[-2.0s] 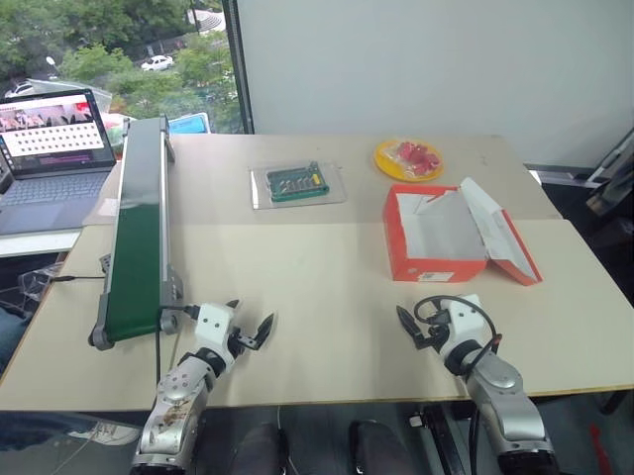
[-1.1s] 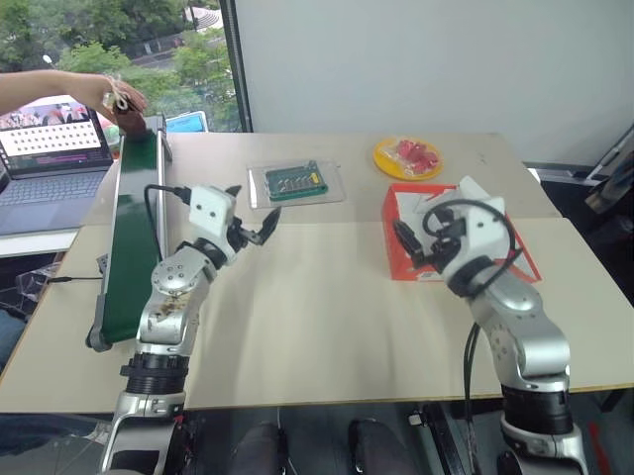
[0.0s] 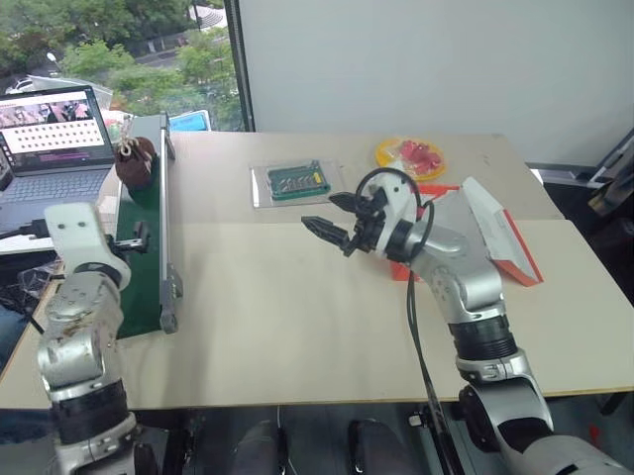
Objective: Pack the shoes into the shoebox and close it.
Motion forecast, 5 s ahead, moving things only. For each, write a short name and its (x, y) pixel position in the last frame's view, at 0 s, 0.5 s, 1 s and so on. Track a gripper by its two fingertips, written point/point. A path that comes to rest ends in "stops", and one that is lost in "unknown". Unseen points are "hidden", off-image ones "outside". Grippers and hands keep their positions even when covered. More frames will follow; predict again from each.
brown shoe with white laces: (135, 163) (128, 191) (132, 220) (195, 97) (349, 96) (355, 117) (357, 113) (357, 107) (423, 144) (452, 189) (458, 218)
left gripper: (87, 224)/(142, 222) (104, 222)/(151, 225) (113, 227)/(150, 234) (178, 119)/(214, 119) (319, 121)/(359, 126) (331, 139)/(366, 143) (334, 137)/(369, 141) (328, 130)/(375, 133) (287, 134)/(330, 136) (274, 137)/(316, 139) (273, 142)/(315, 143)
right gripper: (301, 219)/(329, 197) (300, 231)/(326, 207) (311, 229)/(339, 205) (322, 151)/(342, 158) (399, 73)/(393, 119) (390, 66)/(390, 115) (379, 84)/(387, 115) (385, 94)/(390, 111) (443, 124)/(445, 134) (461, 166)/(463, 171) (460, 199)/(466, 193)

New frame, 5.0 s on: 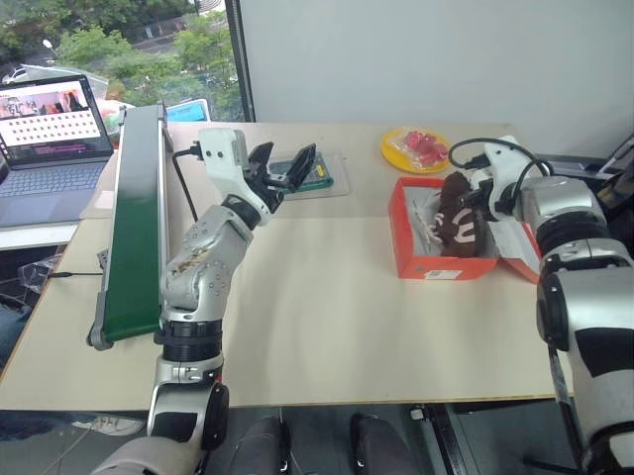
brown shoe with white laces: (458, 218) (456, 223) (455, 228) (456, 231) (452, 230) stops
brown shoe with white laces: hidden hidden hidden hidden (104, 85) (133, 128) (141, 155) (138, 185) (136, 209) (133, 213) (221, 143)
left gripper: (273, 142)/(315, 143) (268, 140)/(311, 142) (263, 138)/(306, 140) (168, 134)/(222, 138) (130, 223)/(186, 224) (147, 233)/(203, 234) (121, 232)/(174, 232) (105, 206)/(155, 209) (113, 211)/(157, 223) (125, 218)/(163, 234) (195, 150)/(221, 151)
right gripper: (460, 199)/(466, 193) (452, 193)/(462, 196) (445, 187)/(459, 200) (338, 164)/(364, 143) (301, 235)/(322, 209) (299, 248)/(320, 224) (292, 261)/(312, 237) (297, 251)/(319, 227) (301, 246)/(325, 223) (304, 246)/(328, 224) (319, 138)/(333, 150)

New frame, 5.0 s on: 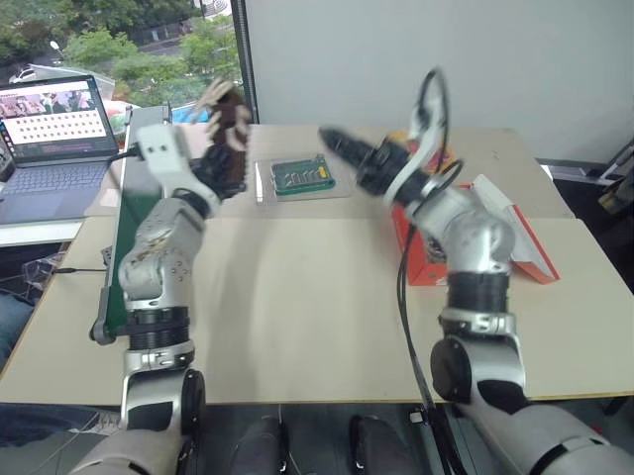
brown shoe with white laces: (227, 139) (332, 132) (348, 118) (364, 136) (375, 128) (427, 179) (443, 212) (435, 222) stops
left gripper: (200, 145)/(225, 145) (310, 138)/(327, 141) (323, 126)/(343, 128) (340, 143)/(361, 145) (327, 122)/(361, 123) (310, 131)/(343, 131) (302, 134)/(334, 131) stops
right gripper: (320, 131)/(334, 145) (358, 87)/(367, 121) (364, 99)/(371, 128) (367, 101)/(374, 124) (376, 90)/(382, 110) (423, 150)/(430, 160) (434, 188)/(443, 194) (429, 202)/(439, 201) (417, 210)/(428, 205) (412, 207)/(426, 202) (420, 178)/(440, 187)

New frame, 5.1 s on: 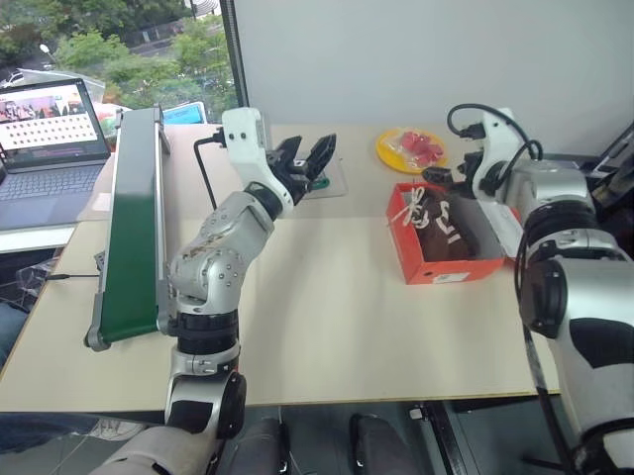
brown shoe with white laces: (436, 227) (436, 227) (434, 228) (431, 229) (431, 229) (433, 229) (433, 229) (433, 229) (432, 228) (429, 228) (417, 233)
red shoebox with hinged lid: (447, 233) (447, 233) (445, 233) (443, 233) (439, 234) (439, 234) (439, 234) (439, 234) (439, 233) (439, 232) (432, 232)
right gripper: (422, 173)/(443, 184) (441, 177)/(453, 179) (419, 220)/(428, 201) (396, 243)/(390, 222) (403, 228)/(398, 208) (375, 197)/(397, 185) (382, 205)/(406, 185) (383, 218)/(402, 195) (390, 216)/(407, 193) (405, 209)/(419, 188) (418, 243)/(411, 223)

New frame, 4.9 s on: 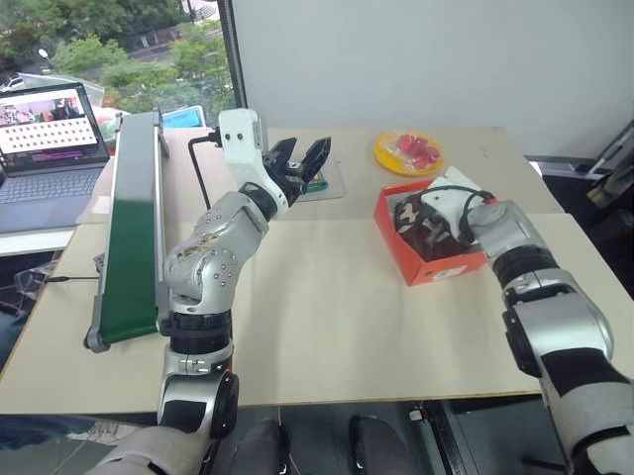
brown shoe with white laces: (443, 231) (435, 235) (430, 242) (434, 244) (446, 248) (440, 246) (437, 246) (436, 245) (436, 245) hidden hidden
brown shoe with white laces: (419, 233) (408, 237) (401, 244) (404, 247) (416, 251) (410, 248) (408, 248) (406, 247) (406, 247) hidden hidden
red shoebox with hinged lid: (434, 232) (425, 236) (421, 242) (426, 244) (437, 248) (431, 245) stops
left gripper: (296, 138)/(330, 137) (295, 138)/(330, 138) (302, 140)/(336, 139) (314, 144)/(348, 145) (367, 171)/(395, 187) (382, 197)/(402, 225) (363, 206)/(382, 233) (342, 201)/(362, 229) (346, 194)/(367, 222) (334, 191)/(356, 216) (322, 187)/(345, 211)
right gripper: (420, 241)/(413, 222) (409, 247)/(403, 229) (402, 235)/(400, 213) (420, 187)/(444, 156) (498, 223)/(527, 214) (505, 310)/(525, 319) (493, 300)/(508, 293) (492, 287)/(509, 265) (505, 254)/(530, 230) (466, 243)/(459, 206) (392, 250)/(383, 227)

